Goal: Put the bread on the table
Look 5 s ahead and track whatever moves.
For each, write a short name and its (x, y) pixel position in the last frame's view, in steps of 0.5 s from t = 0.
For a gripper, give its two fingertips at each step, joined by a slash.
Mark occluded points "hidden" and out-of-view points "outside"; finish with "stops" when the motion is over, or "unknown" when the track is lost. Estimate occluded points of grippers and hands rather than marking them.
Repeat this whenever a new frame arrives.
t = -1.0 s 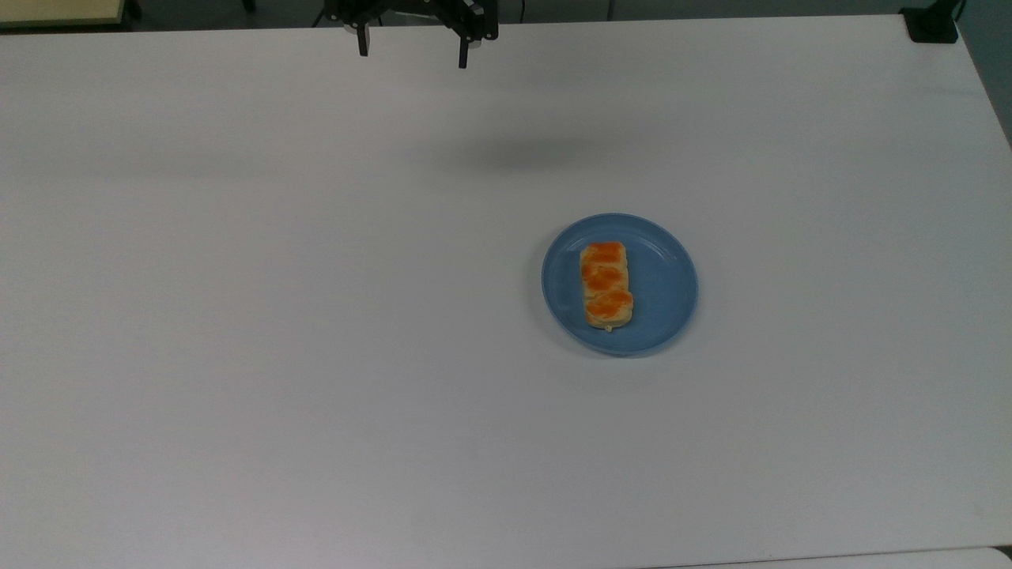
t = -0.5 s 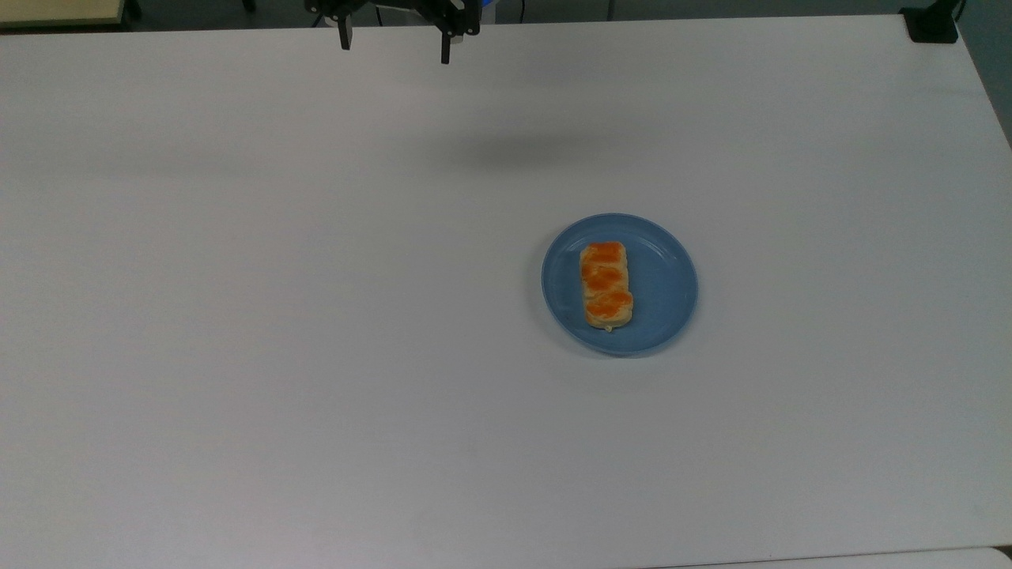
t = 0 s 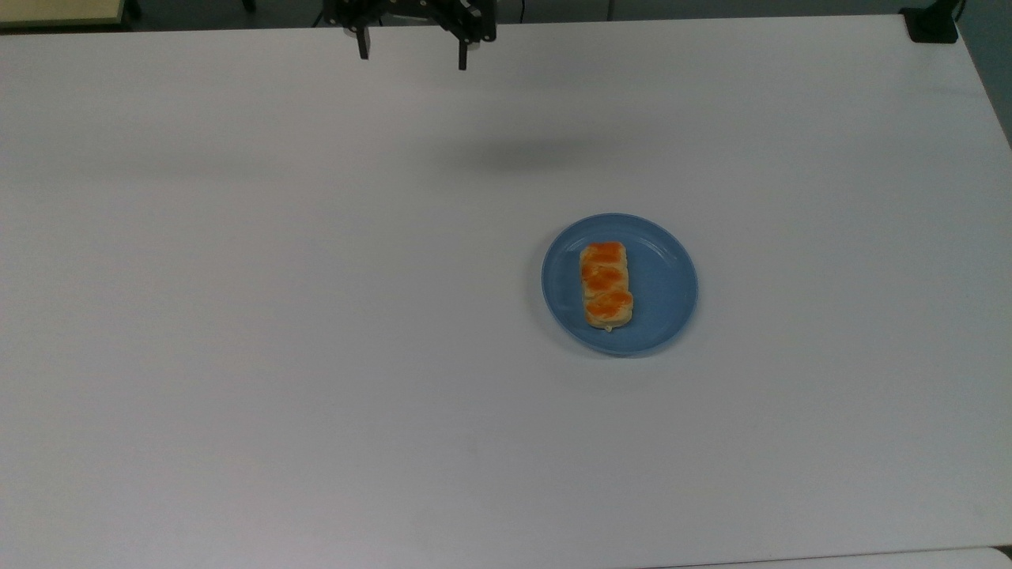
toasted bread roll: (606, 286) (606, 286) (606, 286) (606, 286) (606, 288) (544, 282) (364, 265) (167, 249) (158, 281) stops
gripper: (370, 51)/(459, 61) (504, 149)/(586, 154) (561, 241)/(632, 250) (578, 272)/(644, 279) (593, 284)/(616, 286) (565, 263)/(587, 264) (339, 269)/(361, 269) (156, 241)/(179, 241) (145, 277)/(172, 276) (122, 283)/(192, 283) (208, 259)/(291, 261)

